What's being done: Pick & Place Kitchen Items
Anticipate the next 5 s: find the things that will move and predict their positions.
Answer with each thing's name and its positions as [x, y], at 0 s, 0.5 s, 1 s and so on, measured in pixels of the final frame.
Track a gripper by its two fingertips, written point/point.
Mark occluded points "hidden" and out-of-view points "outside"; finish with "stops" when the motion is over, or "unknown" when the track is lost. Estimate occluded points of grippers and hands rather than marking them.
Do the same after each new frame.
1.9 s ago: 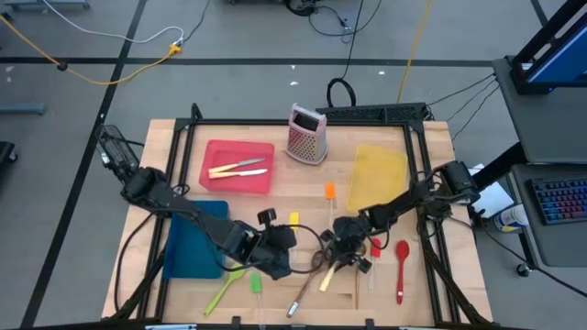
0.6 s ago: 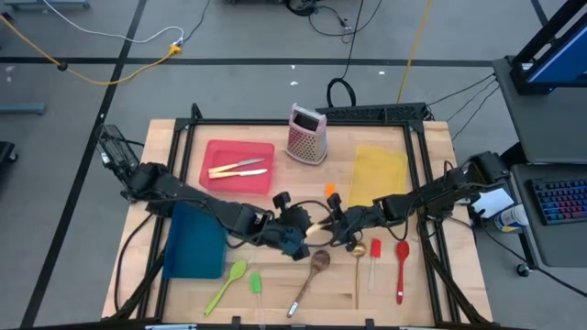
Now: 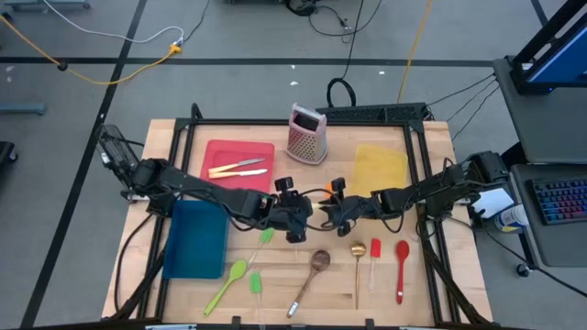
cream-handled knife: [330, 204] [326, 207] [324, 207] [323, 206] [318, 205] [299, 196] [273, 184] [261, 174] [231, 161] [240, 166] [242, 169]
robot's left gripper: [307, 199]/[310, 210] [301, 204]/[303, 215] [302, 205]/[304, 214] [302, 206]/[303, 211] [300, 206]/[301, 211] [284, 199]/[285, 204] [252, 184]/[253, 189] [245, 177]/[246, 181] [220, 167]/[222, 171] [234, 170]/[235, 176] [231, 161]/[234, 167]
robot's right gripper: [319, 207]/[318, 204] [312, 211]/[312, 207] [311, 212]/[310, 209] [309, 209]/[309, 206] [310, 213]/[309, 205] [312, 229]/[310, 219] [316, 246]/[313, 236] stops

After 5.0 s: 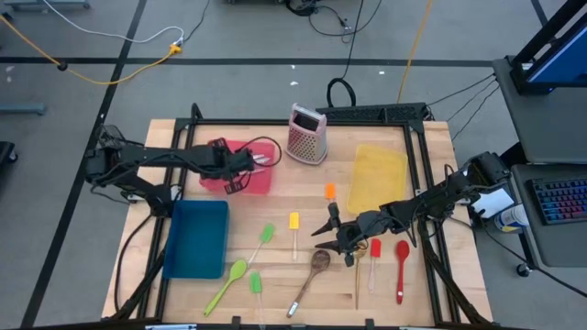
robot's left gripper: [231, 161]/[234, 167] [244, 161]/[247, 166] [267, 176]/[271, 180] [275, 207]/[278, 212] [274, 224]/[278, 228] [271, 229]/[273, 233] [267, 221]/[272, 229] [271, 227]/[277, 237] [265, 226]/[271, 236] [259, 224]/[267, 233] [258, 227]/[266, 235]
robot's right gripper: [315, 246]/[312, 236] [313, 242]/[310, 232] [312, 228]/[312, 218] stops

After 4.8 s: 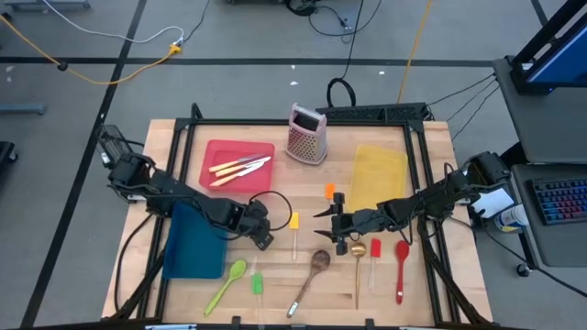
robot's left gripper: [258, 225]/[266, 234] [258, 226]/[267, 234] [259, 230]/[268, 238] [260, 232]/[267, 238] [265, 236]/[265, 236] [272, 234]/[273, 235] [243, 217]/[243, 218] [213, 217]/[214, 218] [219, 226]/[221, 226] stops

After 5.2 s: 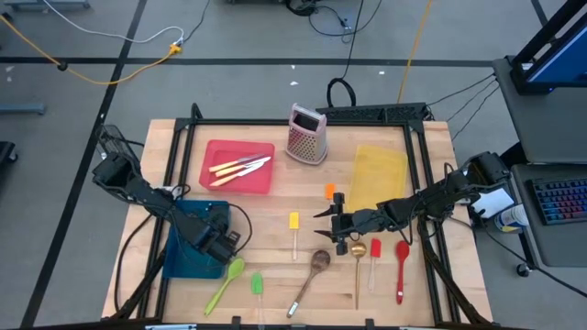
green spatula with clear handle: hidden hidden [205, 237] [205, 237] [205, 237] [205, 237] [205, 237] [210, 237] [230, 233] [245, 240] [254, 245]
blue tray: [196, 239] [196, 239] [196, 239] [196, 239] [196, 239] [196, 239] [196, 239] [201, 239] [222, 235] [236, 231] [244, 228]
robot's left gripper: [217, 223]/[219, 224] [215, 217]/[217, 218] [211, 216]/[219, 220] [210, 224]/[218, 227] [244, 229]/[250, 232] [265, 269]/[270, 272] [264, 290]/[269, 291] [253, 289]/[259, 290] [254, 284]/[260, 284] [256, 274]/[262, 275] [253, 262]/[259, 263]

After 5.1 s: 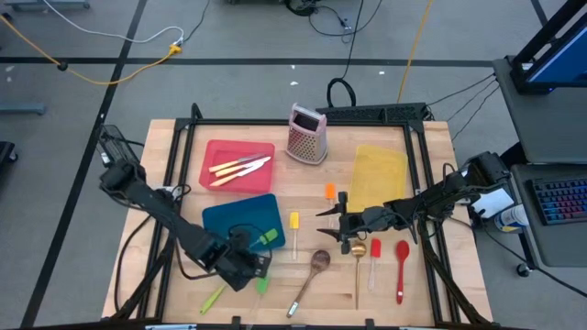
robot's left gripper: [256, 265]/[262, 267] [286, 270]/[290, 274] [298, 287]/[302, 294] [282, 279]/[287, 285] [267, 290]/[273, 295] [257, 280]/[270, 289] [252, 280]/[266, 288] [263, 285]/[268, 288] [266, 283]/[266, 283] [263, 286]/[267, 288] [246, 283]/[254, 288]
robot's right gripper: [316, 229]/[316, 216] [316, 229]/[316, 216] [316, 229]/[316, 216] [316, 229]/[316, 216] [319, 242]/[315, 230] [322, 243]/[318, 231] stops

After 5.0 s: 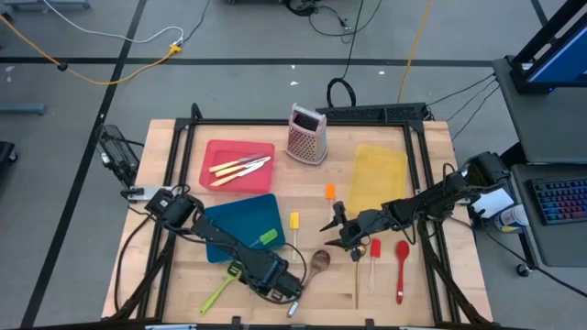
green silicone brush with clear handle: [257, 301] [257, 301] hidden hidden hidden hidden hidden [247, 244] [245, 245] hidden hidden
robot's left gripper: [246, 283]/[254, 288] [235, 290]/[244, 294] [238, 295]/[244, 297] [241, 296]/[243, 296] [274, 269]/[276, 270] [275, 232]/[277, 233] [269, 224]/[270, 225] [243, 237]/[247, 240] [241, 234]/[246, 239] [251, 215]/[258, 220] [258, 209]/[264, 213]
robot's right gripper: [323, 243]/[319, 231] [323, 243]/[319, 231] [323, 243]/[319, 231] [323, 243]/[319, 231] [323, 243]/[319, 231] [324, 243]/[320, 231] [326, 243]/[322, 231] [326, 243]/[323, 231] [324, 243]/[321, 231] [318, 238]/[314, 221] [319, 201]/[322, 186]

